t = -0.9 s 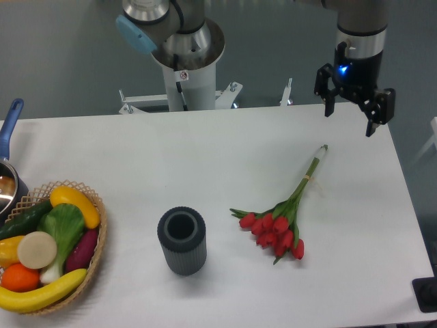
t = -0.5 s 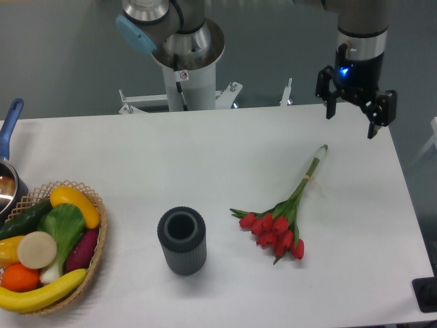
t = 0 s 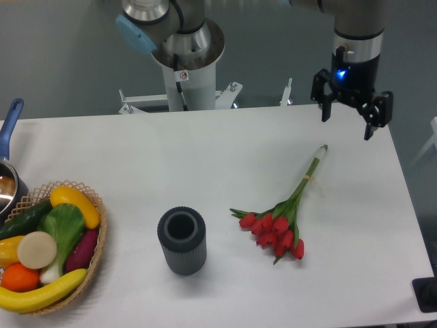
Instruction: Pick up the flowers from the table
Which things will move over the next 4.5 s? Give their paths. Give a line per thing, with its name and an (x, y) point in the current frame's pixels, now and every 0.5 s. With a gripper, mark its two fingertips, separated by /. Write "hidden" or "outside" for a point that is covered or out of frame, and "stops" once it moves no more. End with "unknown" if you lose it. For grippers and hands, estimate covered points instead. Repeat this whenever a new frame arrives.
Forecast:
bouquet of red tulips: (281, 213) (281, 213) (281, 213) (281, 213) (281, 213) (281, 213) (281, 213) (281, 213) (286, 219) (281, 223)
gripper: (366, 136)/(327, 119) (355, 148)/(314, 133) (352, 170)/(313, 156) (333, 194)/(297, 178) (317, 195)/(285, 178) (310, 204)/(280, 187) (303, 207)/(280, 193) (297, 205)/(287, 199) (303, 207)/(297, 204) (304, 216)/(296, 213)

